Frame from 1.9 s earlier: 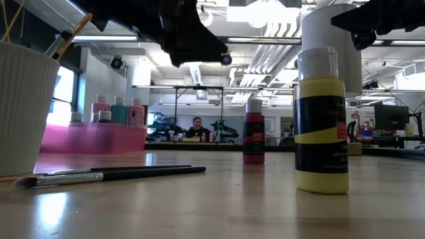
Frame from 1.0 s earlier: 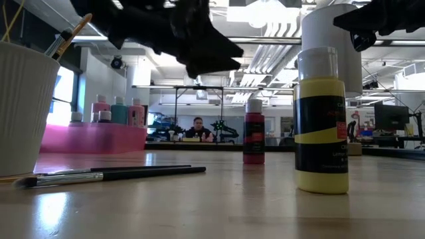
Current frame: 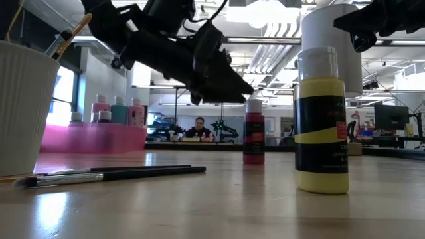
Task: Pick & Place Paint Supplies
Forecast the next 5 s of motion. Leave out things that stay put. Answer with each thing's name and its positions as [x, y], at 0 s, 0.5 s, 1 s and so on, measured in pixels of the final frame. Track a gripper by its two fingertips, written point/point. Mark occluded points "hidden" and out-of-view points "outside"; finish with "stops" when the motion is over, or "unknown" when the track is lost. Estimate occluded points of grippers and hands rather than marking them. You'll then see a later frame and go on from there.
red paint bottle with white cap: [254, 132] [259, 132] [254, 143] [248, 150] stops
robot's left gripper: [247, 100]/[254, 91] [264, 105]/[270, 96] [259, 115]/[265, 109] [261, 96]/[267, 89] [240, 99]/[252, 93] [250, 94]/[248, 96] [260, 97]/[249, 108] [272, 102]/[259, 113] [265, 111]/[248, 119] [264, 135]/[244, 142] [261, 147]/[242, 155]
robot's right gripper: [335, 23]/[335, 23] [335, 24]/[335, 24] [335, 28]/[335, 28] [335, 28]/[335, 28] [335, 26]/[335, 26] [338, 23]/[338, 23] [332, 34]/[332, 34] [327, 40]/[327, 40] stops

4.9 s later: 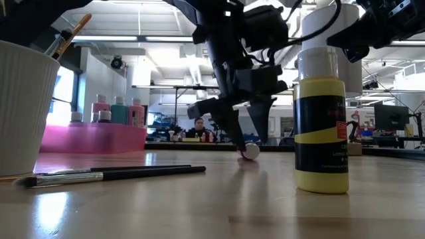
red paint bottle with white cap: [249, 150] [248, 150] [253, 149] [251, 149] [245, 150] [244, 150] [249, 150] [254, 150] [259, 150] stops
robot's left gripper: [264, 143]/[244, 151] [264, 148]/[246, 157] [266, 144]/[252, 153] [270, 146]/[264, 153] [253, 121]/[261, 124] [230, 131]/[250, 129] [237, 136]/[259, 133] [241, 161]/[264, 158] [245, 158]/[267, 156] [250, 159]/[271, 156] [253, 159]/[267, 157]
robot's right gripper: [327, 42]/[327, 42] [327, 42]/[327, 42] [329, 41]/[329, 41] [330, 40]/[330, 40] [333, 34]/[333, 35] [342, 20]/[342, 20] [343, 19]/[343, 19] [348, 14]/[348, 14] stops

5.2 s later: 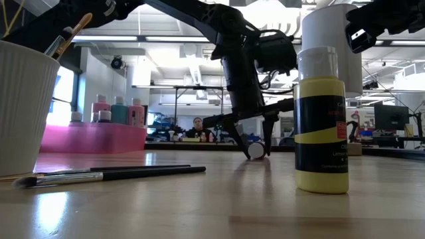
red paint bottle with white cap: [257, 150] [257, 150] [259, 150] [247, 143] [235, 135] [235, 129] [244, 120] [254, 107] [260, 97] [266, 94] [267, 95]
robot's left gripper: [248, 161]/[267, 158] [247, 161]/[263, 159] [247, 162]/[263, 160] [237, 146]/[251, 146] [214, 136]/[226, 135] [220, 131]/[231, 125] [227, 125]/[237, 115] [241, 111]/[249, 98] [249, 101]/[255, 86] [255, 98]/[263, 83] [256, 98]/[264, 83]
robot's right gripper: [348, 16]/[348, 16] [349, 16]/[349, 16] [349, 17]/[349, 17] [349, 18]/[349, 18] [349, 19]/[349, 19] [344, 43]/[344, 43] [308, 79]/[308, 79] [286, 96]/[286, 96] [278, 95]/[275, 88] [276, 99]/[273, 87] [271, 108]/[269, 97]

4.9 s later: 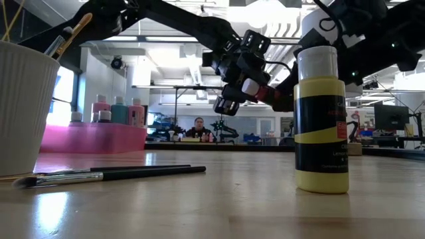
red paint bottle with white cap: [267, 95] [267, 95] [267, 95] [267, 95] [267, 95] [267, 93] [266, 92] [267, 91] [267, 91] [265, 86] [262, 70]
robot's left gripper: [256, 97]/[264, 82] [256, 99]/[264, 83] [257, 101]/[265, 81] [257, 103]/[265, 84] [237, 88]/[243, 71] [212, 60]/[213, 46] [218, 33]/[206, 6] [186, 92]/[183, 87] [194, 95]/[195, 94] [207, 74]/[207, 67] [213, 39]/[213, 31]
robot's right gripper: [273, 109]/[270, 97] [271, 106]/[269, 98] [271, 106]/[269, 98] [271, 106]/[269, 98] [271, 106]/[269, 98] [271, 104]/[269, 96] [270, 103]/[269, 96] [270, 103]/[269, 96] [270, 103]/[269, 96] [268, 99]/[267, 93] [262, 82]/[262, 77]

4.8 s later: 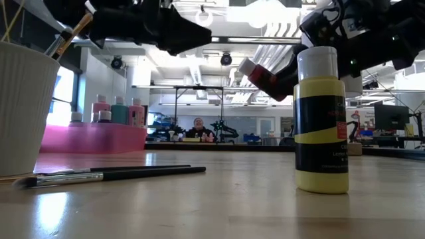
red paint bottle with white cap: [263, 80] [260, 56] [259, 38] [260, 30] [260, 30] [260, 30] [260, 31] [260, 31] [260, 31] [259, 33] [250, 33]
robot's left gripper: [213, 40]/[213, 34] [212, 42]/[213, 34] [231, 20]/[231, 12] [250, 15]/[251, 8] [252, 13]/[252, 5] [255, 9]/[255, 0] [260, 10]/[260, 2] [260, 10]/[260, 4] [260, 11]/[260, 4] [259, 14]/[260, 8] [259, 14]/[260, 8]
robot's right gripper: [265, 90]/[264, 85] [258, 62]/[259, 59] [257, 46]/[258, 45] [257, 39]/[259, 39] [257, 38]/[259, 38] [257, 38]/[259, 38] [257, 39]/[259, 39] [257, 40]/[259, 40] [257, 40]/[259, 40] [258, 41]/[262, 40] [261, 48]/[266, 43]

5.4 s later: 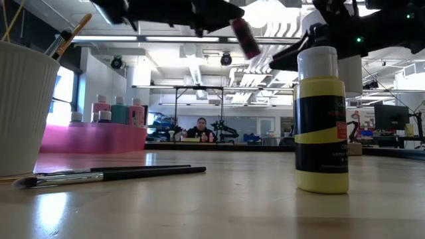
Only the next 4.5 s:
red paint bottle with white cap: [244, 33] [178, 54] [125, 74] [107, 86] [90, 98] [79, 110] [78, 123] [77, 129] stops
robot's left gripper: [245, 16]/[248, 11] [185, 45]/[189, 43] [130, 64]/[137, 62] [109, 81]/[115, 78] [86, 83]/[93, 80] [80, 104]/[88, 102] [79, 114]/[87, 112] [79, 115]/[88, 113] [84, 112]/[94, 110] [98, 83]/[110, 79]
robot's right gripper: [270, 65]/[273, 59] [277, 83]/[278, 78] [276, 83]/[277, 79] [276, 83]/[277, 79] [276, 83]/[277, 79] [274, 77]/[276, 74] stops

